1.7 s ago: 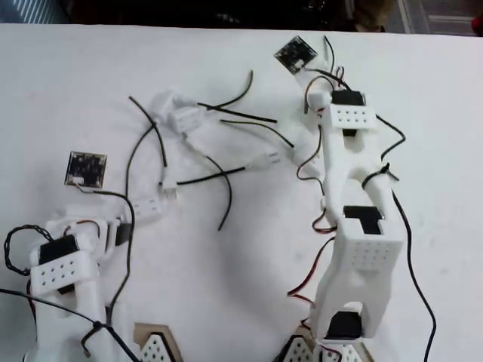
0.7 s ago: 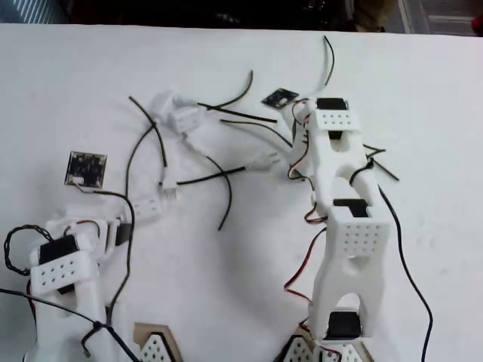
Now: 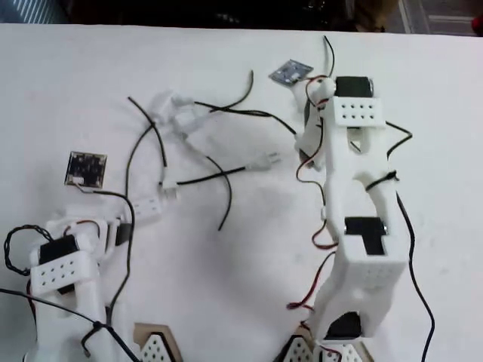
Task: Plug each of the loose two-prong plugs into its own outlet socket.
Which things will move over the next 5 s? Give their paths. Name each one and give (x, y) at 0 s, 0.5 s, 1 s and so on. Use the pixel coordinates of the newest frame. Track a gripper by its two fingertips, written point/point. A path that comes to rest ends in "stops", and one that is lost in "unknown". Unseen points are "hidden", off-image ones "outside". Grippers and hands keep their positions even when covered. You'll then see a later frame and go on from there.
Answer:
white outlet socket with black wire: (310, 151) (268, 180) (234, 210) (223, 239) (222, 241) (220, 241) (214, 246) (230, 217) (243, 219) (248, 228) (248, 228)
right gripper: (306, 160)/(319, 146) (264, 191)/(278, 176) (234, 216)/(249, 199) (235, 224)/(256, 204) (220, 252)/(238, 232) (206, 262)/(225, 240) (208, 255)/(223, 241) (220, 223)/(240, 219) (228, 216)/(253, 219) (215, 201)/(246, 200) (187, 190)/(214, 181)

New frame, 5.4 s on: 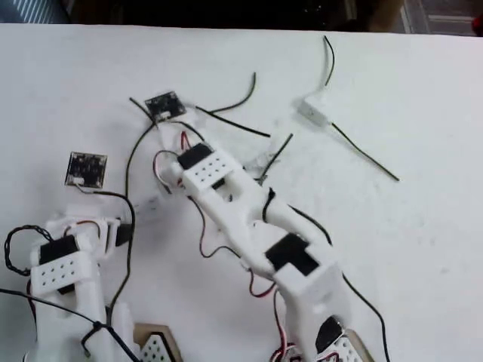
white plug with curved black wire: (176, 180) (174, 175) (205, 157) (252, 177) (283, 201) (284, 208) (284, 209) (280, 202) (249, 197) (221, 195) (230, 202)
left gripper: (130, 228)/(121, 225) (130, 228)/(121, 225) (130, 228)/(121, 225) (130, 228)/(121, 225) (130, 228)/(121, 225) (130, 228)/(121, 225) (130, 228)/(121, 225) (133, 227)/(124, 224) (151, 211)/(138, 209) (199, 181)/(182, 179) (222, 198)/(204, 193)
right gripper: (166, 192)/(189, 179) (171, 183)/(182, 176) (200, 163)/(211, 157) (250, 186)/(259, 177) (282, 214)/(290, 203) (284, 224)/(292, 212) (285, 225)/(293, 213) (277, 209)/(286, 200) (245, 205)/(256, 197) (215, 203)/(228, 195) (223, 205)/(236, 197)

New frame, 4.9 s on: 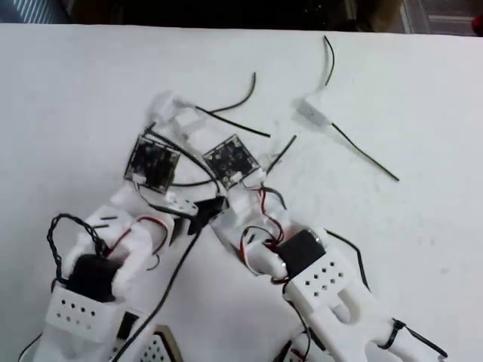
white outlet socket with black wire: (248, 228) (248, 228) (248, 228) (248, 228) (242, 227) (234, 226) (232, 227) (267, 213) (261, 214) (255, 216) (245, 219)
white plug with curved black wire: (224, 206) (255, 186) (305, 161) (317, 155) (320, 155) (321, 155) (304, 161) (233, 216) (232, 215) stops
left gripper: (226, 198)/(208, 193) (208, 198)/(189, 195) (235, 232)/(218, 220) (254, 241)/(232, 224) (256, 241)/(237, 221) (248, 244)/(236, 213) (214, 198)/(198, 181) (151, 215)/(134, 211) (151, 220)/(135, 216) (152, 225)/(135, 220) (152, 229)/(136, 224)
right gripper: (217, 209)/(230, 201) (247, 189)/(261, 184) (295, 159)/(312, 161) (306, 153)/(324, 156) (309, 153)/(327, 157) (312, 153)/(329, 158) (295, 161)/(312, 164) (225, 219)/(240, 215) (223, 219)/(238, 215) (221, 219)/(235, 214) (219, 222)/(232, 216)

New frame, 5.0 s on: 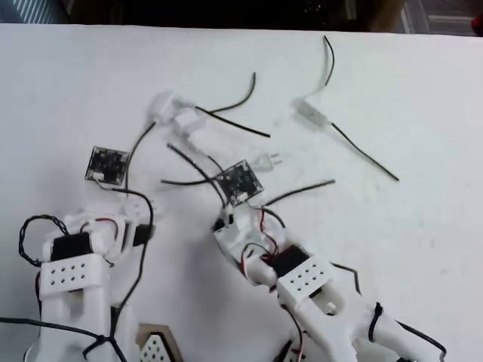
white outlet socket with black wire: (245, 219) (243, 224) (267, 204) (282, 163) (296, 129) (300, 127) (295, 139) (294, 140) (294, 142) (297, 138) (297, 138)
white plug with curved black wire: (228, 216) (235, 224) (259, 201) (273, 158) (286, 121) (289, 134) hidden hidden hidden hidden hidden
white plug with thick black wire: (264, 162) (264, 162) (264, 162) (264, 162) (264, 162) (264, 162) (264, 162) (264, 162) (263, 161) (263, 148) (263, 148)
right gripper: (219, 222)/(232, 216) (223, 234)/(239, 224) (248, 209)/(263, 199) (261, 165)/(277, 156) (273, 127)/(292, 119) (273, 138)/(297, 130) (261, 189)/(283, 170) (251, 189)/(274, 170) (249, 185)/(270, 167) (256, 171)/(275, 153) (251, 161)/(272, 144)

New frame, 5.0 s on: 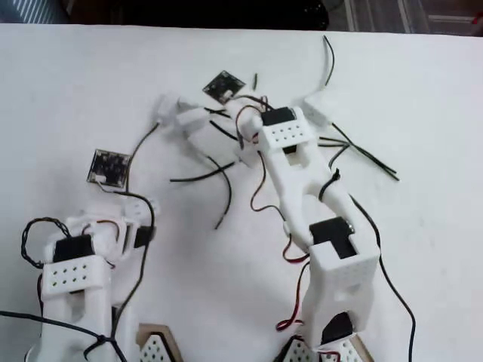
white outlet socket with black wire: (297, 138) (294, 138) (295, 142) (296, 146) stops
white plug with curved black wire: hidden hidden hidden hidden (279, 176) (283, 170) (283, 171) (281, 176) (277, 187) (273, 192) (273, 192)
white plug with thick black wire: (263, 148) (263, 148) (267, 165) (271, 182) (274, 195) (273, 195) (271, 197) (269, 201) (269, 217) (269, 233) (269, 233)
right gripper: (251, 161)/(272, 144) (246, 161)/(267, 145) (247, 169)/(268, 153) (248, 177)/(268, 161) (249, 177)/(269, 161) (256, 185)/(277, 169) (262, 202)/(279, 187) (264, 208)/(277, 194) (268, 225)/(279, 213) (270, 243)/(281, 231) (270, 244)/(281, 232)

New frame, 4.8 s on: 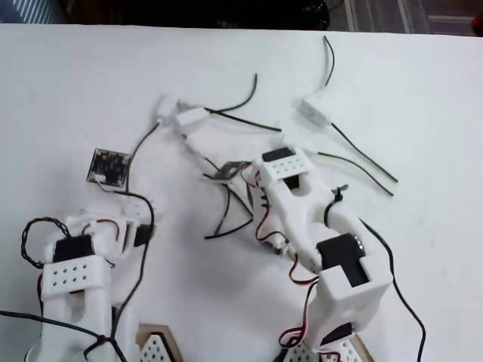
white plug with curved black wire: (273, 192) (273, 192) (271, 187) (268, 181) (267, 179) (267, 179) (268, 180) (271, 177) (278, 159) (286, 142) (292, 128)
white plug with thick black wire: (269, 233) (269, 233) (281, 252) (295, 273) (307, 279) (300, 278) (289, 265) (283, 232) (277, 215) (271, 198) (266, 185)
small white plug with black wire: (193, 146) (193, 146) (190, 150) (186, 155) stops
right gripper: (269, 244)/(280, 232) (271, 244)/(281, 232) (278, 249)/(291, 236) (285, 255)/(301, 240) (285, 263)/(305, 246) (282, 273)/(301, 257) (277, 260)/(291, 248) (278, 233)/(290, 223) (273, 220)/(285, 210) (268, 207)/(280, 197) (263, 196)/(276, 186)

